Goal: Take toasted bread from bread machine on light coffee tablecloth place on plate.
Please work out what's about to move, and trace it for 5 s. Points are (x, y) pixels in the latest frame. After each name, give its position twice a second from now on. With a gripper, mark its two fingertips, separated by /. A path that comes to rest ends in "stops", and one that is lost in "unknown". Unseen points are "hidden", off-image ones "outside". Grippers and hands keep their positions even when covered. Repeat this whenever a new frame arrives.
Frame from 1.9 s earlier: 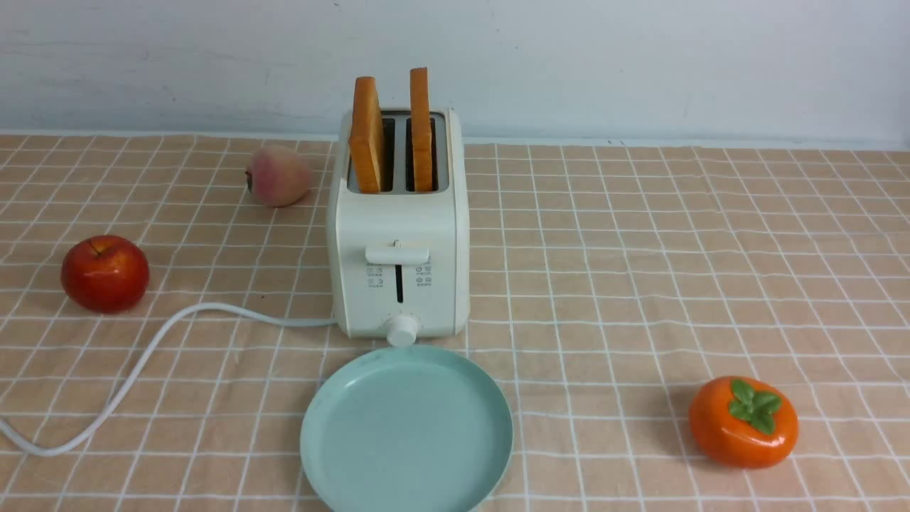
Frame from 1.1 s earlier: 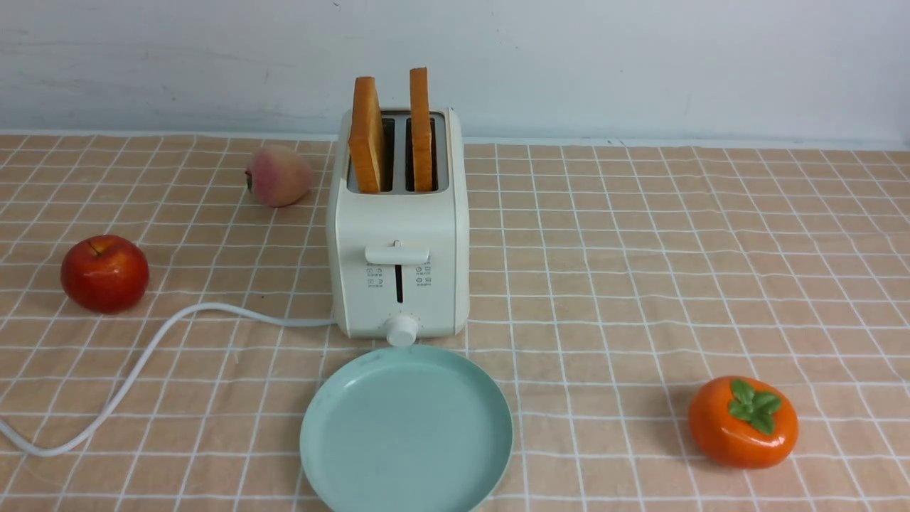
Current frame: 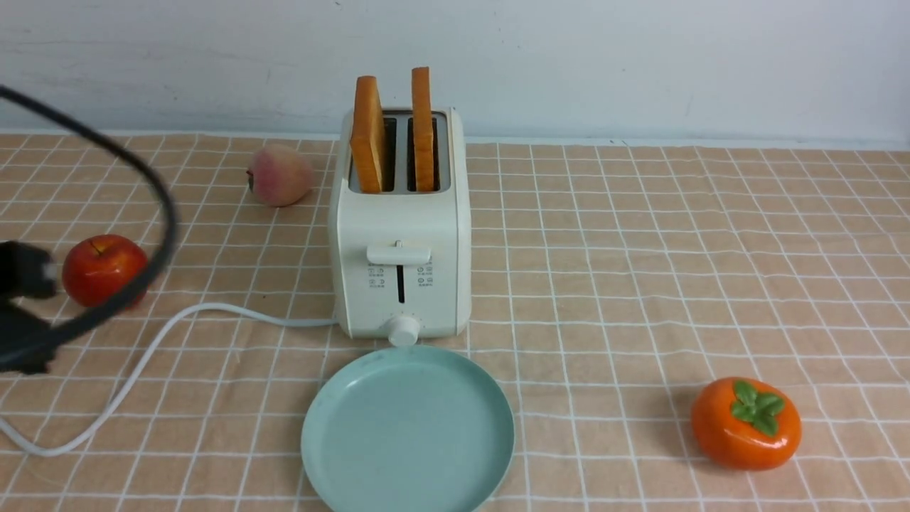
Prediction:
toasted bread slice: (367, 139) (367, 139) (367, 127) (368, 115) (389, 219) (415, 353) (410, 396) (405, 434) stops
toasted bread slice: (421, 134) (421, 134) (421, 134) (421, 134) (421, 134) (421, 134) (421, 134) (421, 134) (421, 134) (424, 132) (492, 11)
robot's left gripper: (26, 342)/(26, 342) (232, 187)/(232, 187) (347, 119)/(382, 116) (364, 135)/(374, 135) (262, 50)/(278, 48) (385, 359)/(395, 354) (377, 420)/(412, 410) (255, 425)/(280, 424) (88, 372)/(88, 372) (15, 471)/(15, 471) (8, 453)/(8, 453)
robot's right gripper: outside outside (909, 439)/outside (908, 435)/outside (907, 415)/outside (907, 411)/outside (909, 396)/outside (875, 263)/(886, 266) (527, 169)/(561, 167) (397, 135)/(452, 129) outside

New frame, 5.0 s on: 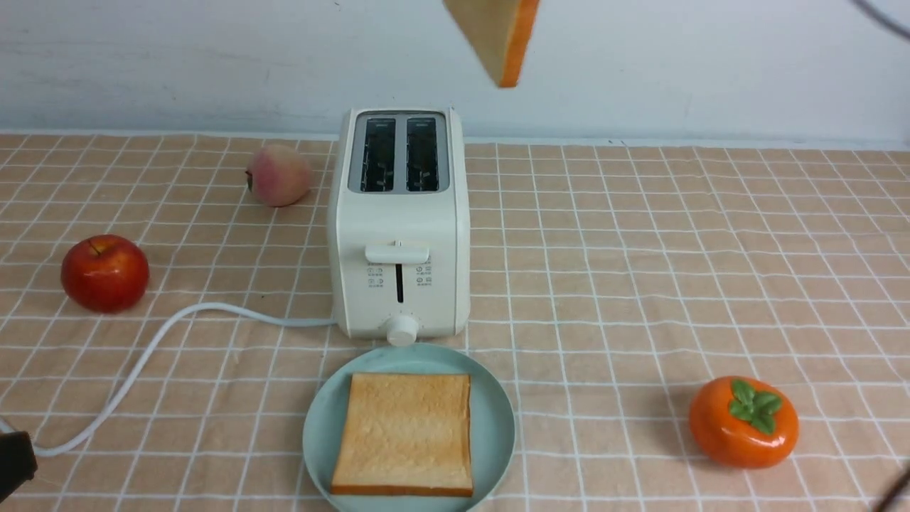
toasted bread slice: (492, 11) (424, 265) (393, 418) (416, 421) (425, 422) stops
robot's left gripper: (8, 453)/(8, 453) (4, 420)/(4, 420) (4, 420)/(4, 420) (4, 423)/(4, 423) (4, 418)/(4, 418) (4, 414)/(4, 414) (4, 414)/(4, 414) outside outside stops
robot's right gripper: outside (526, 306)/(538, 302) (393, 382)/(405, 381) (495, 357)/(538, 352) outside outside outside outside outside outside outside

